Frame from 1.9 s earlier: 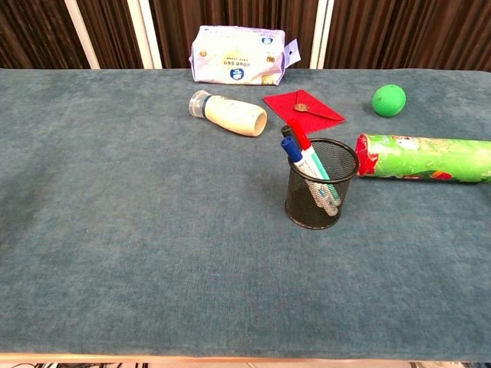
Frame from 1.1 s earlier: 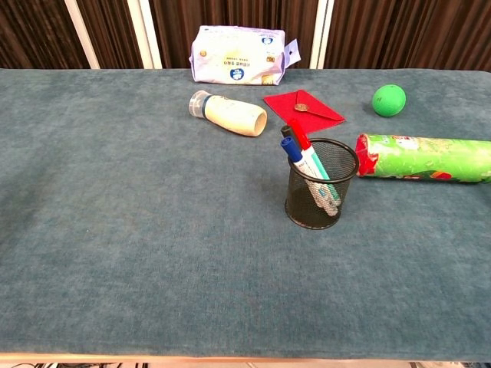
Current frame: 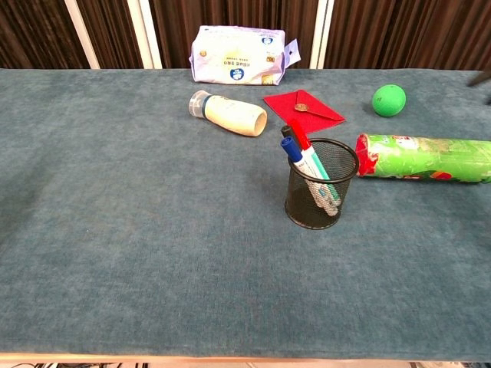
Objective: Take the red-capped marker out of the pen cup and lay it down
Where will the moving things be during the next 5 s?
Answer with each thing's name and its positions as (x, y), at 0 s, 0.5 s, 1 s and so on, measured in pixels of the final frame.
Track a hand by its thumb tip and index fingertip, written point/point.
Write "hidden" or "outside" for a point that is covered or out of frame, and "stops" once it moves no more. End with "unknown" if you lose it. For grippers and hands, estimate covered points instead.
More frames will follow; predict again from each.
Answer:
five-fingered robot hand: (489, 127)/(489, 112) (395, 129)/(392, 115) (333, 131)/(336, 119) (295, 128)/(289, 113) (284, 126)/(282, 114) (297, 121)/(295, 110) (301, 125)/(302, 114) (302, 128)/(304, 117) (302, 126)/(304, 115) (302, 130)/(301, 115) (299, 132)/(298, 117)

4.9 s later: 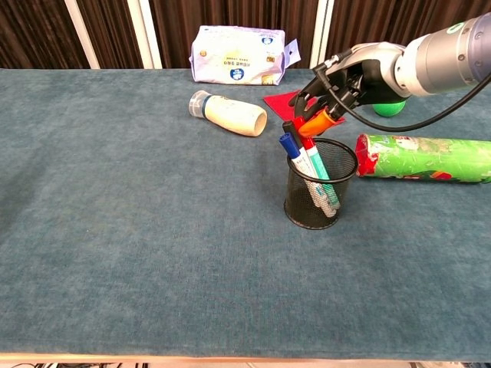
red-capped marker: (317, 162) (315, 160) (315, 160) (325, 108) (377, 50) (432, 64) (470, 132) (469, 171) (433, 195) (400, 213) (400, 213)
five-fingered robot hand: (300, 133)/(298, 117) (296, 128)/(297, 115) (295, 128)/(296, 115) (319, 64)/(322, 48) outside (456, 47)/(456, 28) (478, 93)/(475, 77) (475, 136)/(472, 121) (453, 135)/(447, 123) (433, 128)/(424, 118) outside

